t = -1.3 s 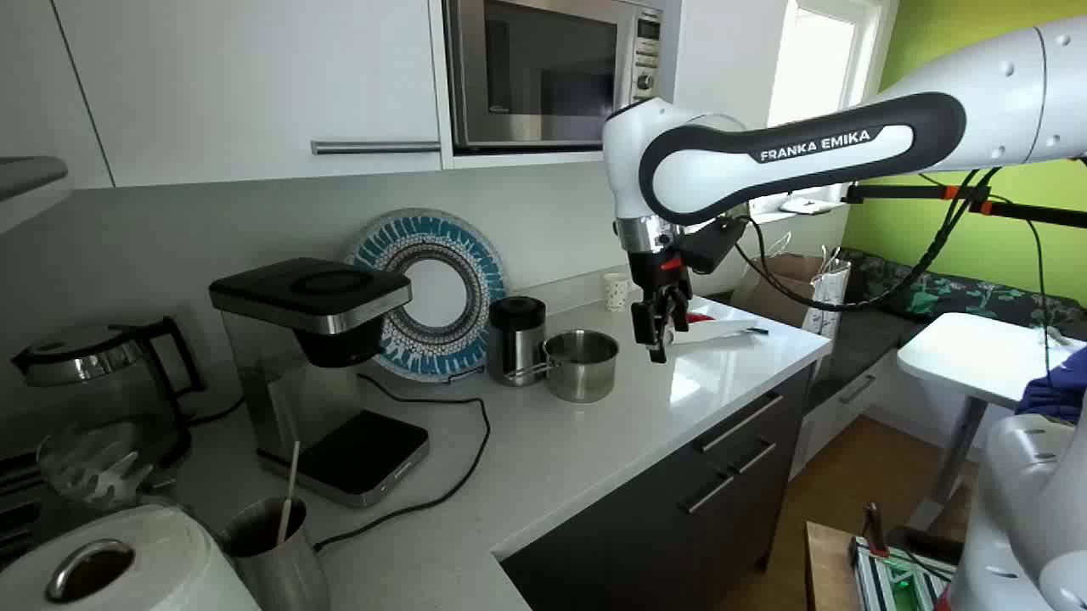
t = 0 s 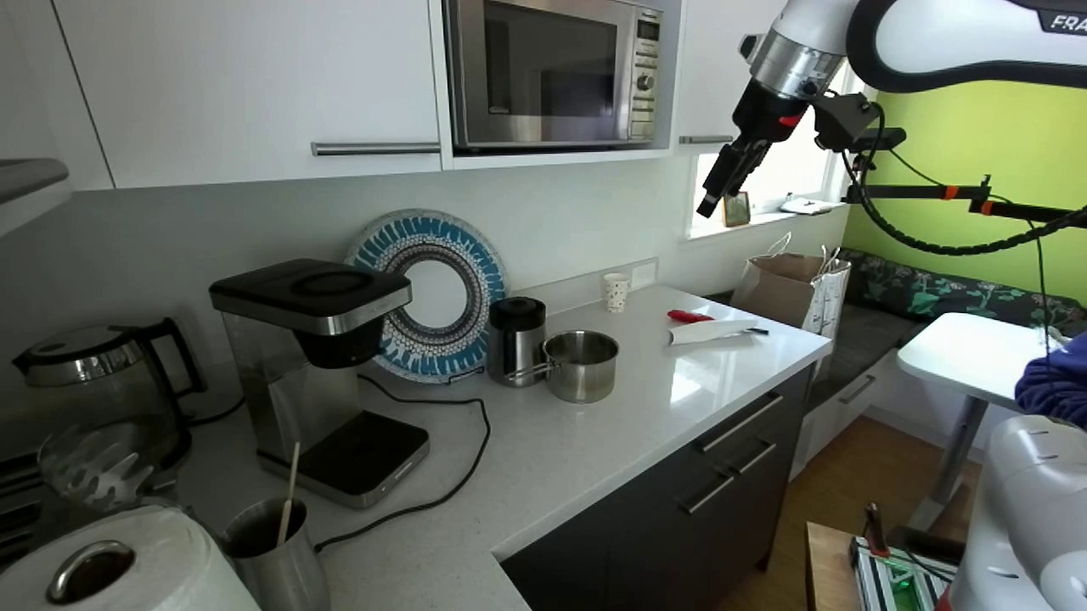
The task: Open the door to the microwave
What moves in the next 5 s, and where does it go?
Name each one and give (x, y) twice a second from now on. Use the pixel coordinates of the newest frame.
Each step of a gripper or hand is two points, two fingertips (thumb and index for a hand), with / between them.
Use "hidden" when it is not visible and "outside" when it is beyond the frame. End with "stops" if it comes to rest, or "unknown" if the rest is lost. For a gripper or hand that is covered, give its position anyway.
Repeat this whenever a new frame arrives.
human hand: outside outside (996, 418)/(980, 436) (1050, 405)/(1039, 426) (1065, 385)/(1057, 410) outside outside outside outside outside outside
gripper: (727, 193)/(702, 213) (713, 107)/(684, 106) (694, 90)/(680, 83) (681, 109)/(681, 109) (672, 113)/(671, 113) (678, 124)/(678, 125) (689, 123)/(689, 123) (674, 126)/(673, 126) (661, 129)/(661, 129) (647, 129)/(646, 129) (641, 130)/(641, 130)

